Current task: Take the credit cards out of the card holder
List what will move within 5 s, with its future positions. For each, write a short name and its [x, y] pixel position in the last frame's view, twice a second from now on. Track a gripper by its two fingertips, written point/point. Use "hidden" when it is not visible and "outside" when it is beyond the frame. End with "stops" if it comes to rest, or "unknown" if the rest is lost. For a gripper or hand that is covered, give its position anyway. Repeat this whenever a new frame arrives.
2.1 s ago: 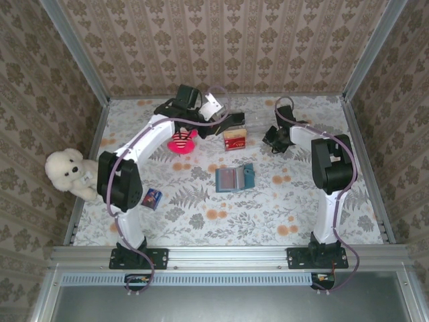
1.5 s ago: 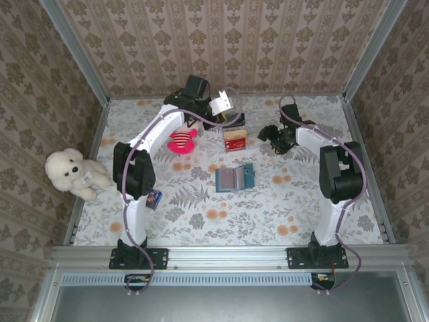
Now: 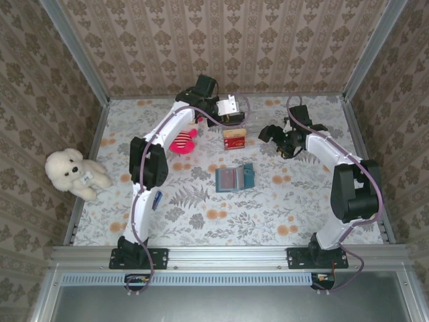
robot's left gripper: [227, 118]/[227, 118] [227, 119]/[227, 119] [227, 122]/[227, 122] [227, 124]/[227, 124] [227, 123]/[227, 123] [227, 119]/[227, 119] [226, 119]/[226, 119] [228, 120]/[228, 122] [227, 115]/[229, 121] [201, 105]/[214, 118] [155, 128]/[180, 131]
robot's right gripper: [262, 139]/[277, 150] [261, 141]/[276, 153] [261, 141]/[276, 153] [261, 142]/[275, 154] [261, 142]/[275, 154] [261, 142]/[275, 154] [261, 142]/[275, 154] [261, 142]/[275, 154] [261, 143]/[275, 154] [249, 150]/[263, 156] [221, 175]/[234, 175]

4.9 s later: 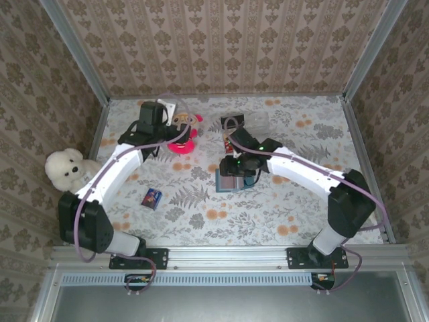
robot's left gripper: [162, 123]/[185, 129] [151, 149]/[174, 143] [163, 156]/[182, 147] [180, 159]/[196, 151] [204, 165]/[211, 162] [221, 176]/[224, 174] [224, 178]/[225, 177] [223, 177]/[225, 176] [234, 173]/[237, 172] [241, 177]/[241, 177] [239, 176]/[239, 176]
robot's right gripper: [224, 171]/[236, 172] [225, 181]/[243, 179] [224, 180]/[242, 179] [228, 181]/[239, 180] [232, 180]/[239, 180] [232, 180]/[240, 180] [234, 178]/[243, 179] [246, 176]/[256, 177] [249, 170]/[259, 172] [250, 172]/[253, 173] [247, 177]/[247, 177]

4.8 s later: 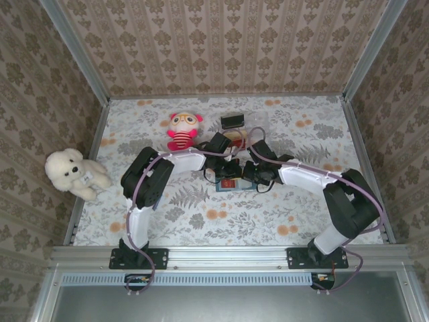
robot's left gripper: [240, 178]/[241, 178] [226, 164]/[228, 163] [218, 176]/[221, 175] [219, 177]/[221, 177] [219, 179]/[221, 178] [217, 179]/[218, 179] stops
robot's right gripper: [247, 176]/[247, 176] [243, 177]/[244, 178] [232, 174]/[235, 175] [234, 174]/[237, 174] [232, 174]/[234, 175] [232, 175]/[234, 176] [232, 176]/[233, 177] stops

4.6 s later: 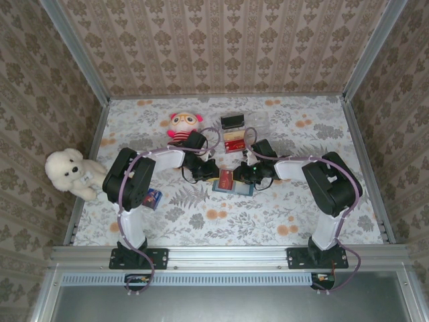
red credit card: [226, 180] [226, 180] [226, 180] [227, 180] [228, 180] [229, 180] [230, 180] [230, 180] [230, 180] [233, 178] [242, 170]
robot's left gripper: [216, 179]/[218, 179] [216, 179]/[217, 179] [216, 179]/[217, 178] [216, 177]/[217, 177] [218, 177]/[219, 177] [218, 177]/[218, 176] [217, 176]/[218, 176] [221, 173]/[223, 173] [221, 178]/[223, 178] [221, 178]/[222, 178] [218, 172]/[225, 171]
robot's right gripper: [232, 179]/[234, 180] [233, 179]/[233, 179] [236, 180]/[237, 181] [232, 177]/[236, 179] [233, 179]/[236, 181] [233, 180]/[234, 180] [237, 180]/[238, 181] [237, 180]/[238, 181] [233, 178]/[237, 180] [239, 177]/[240, 178] [246, 169]/[246, 169]

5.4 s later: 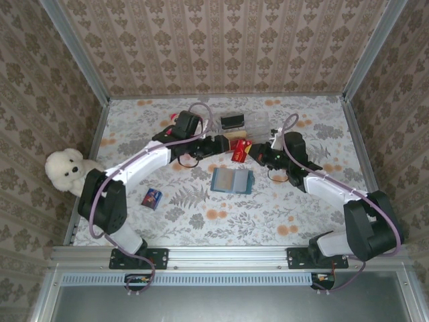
red credit card: [241, 151] [241, 138] [239, 130] [235, 131] [230, 132] [232, 137] [235, 141] [235, 142] stops
robot's left gripper: [214, 153]/[228, 149] [228, 145]/[238, 140] [232, 138]/[236, 136] [232, 135]/[232, 135] [219, 136]/[219, 136] [226, 138]/[226, 138] [230, 138]/[230, 138] [228, 139]/[228, 139] [227, 139]/[227, 139] [228, 139]/[228, 140] [228, 139]/[229, 144]
robot's right gripper: [246, 150]/[246, 150] [246, 132]/[246, 132] [246, 131]/[246, 131] [247, 132]/[246, 134] [256, 136]/[268, 146] [259, 154]/[277, 164] [260, 155]/[278, 166] [259, 158]/[277, 168] stops

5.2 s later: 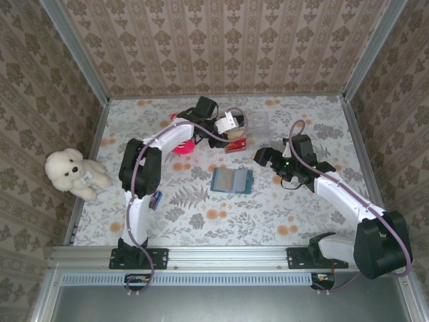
robot's left gripper: [226, 137]/[228, 142] [195, 122]/[205, 128] [156, 140]/[179, 138] [148, 149]/[169, 141] [161, 154]/[178, 145] [191, 165]/[200, 160] [219, 176]/[221, 175] [222, 177]/[225, 175] [227, 177]/[230, 176] [240, 179]/[242, 178] [242, 182]/[242, 182]
robot's right gripper: [256, 158]/[273, 168] [237, 165]/[256, 170] [216, 180]/[236, 180] [222, 183]/[241, 181] [228, 183]/[242, 182] [232, 182]/[243, 182] [233, 181]/[243, 182] [236, 181]/[243, 182] [238, 180]/[247, 182] [243, 165]/[253, 168] [247, 167]/[255, 170]

